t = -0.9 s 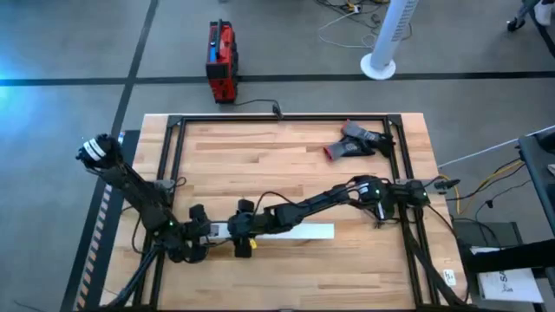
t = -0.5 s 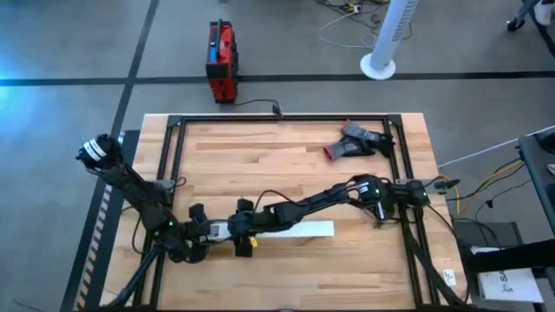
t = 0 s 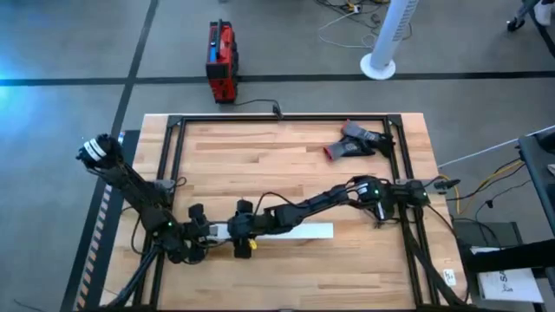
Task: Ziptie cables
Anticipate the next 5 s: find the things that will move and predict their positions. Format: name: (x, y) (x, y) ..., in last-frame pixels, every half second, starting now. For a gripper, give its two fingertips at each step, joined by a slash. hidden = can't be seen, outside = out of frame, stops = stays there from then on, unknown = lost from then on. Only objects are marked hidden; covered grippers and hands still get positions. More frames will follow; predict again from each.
left gripper: (218, 228)/(218, 234) (220, 225)/(220, 236) (223, 222)/(223, 238) (225, 220)/(225, 240) (228, 220)/(228, 240) (225, 220)/(225, 240) stops

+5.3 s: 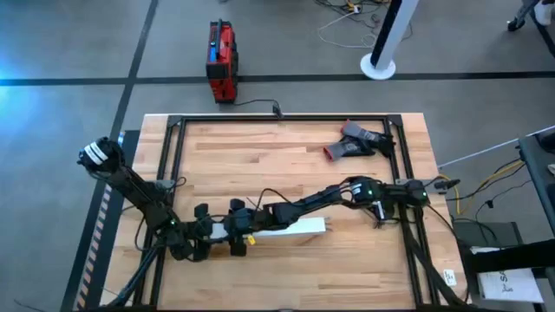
left gripper: (223, 219)/(223, 240) (221, 221)/(220, 239) (221, 215)/(218, 236) (233, 192)/(232, 208) (248, 166)/(249, 175) (224, 163)/(224, 165) (217, 165)/(217, 167) (218, 172)/(218, 173) (220, 175)/(220, 177) (224, 177)/(224, 179) (226, 179)/(226, 181)
right gripper: (223, 235)/(223, 238) (216, 217)/(216, 236) (238, 205)/(239, 225) (282, 190)/(282, 205) (330, 175)/(329, 184) (355, 183)/(355, 185) (357, 189)/(357, 190) (357, 192)/(357, 194) stops

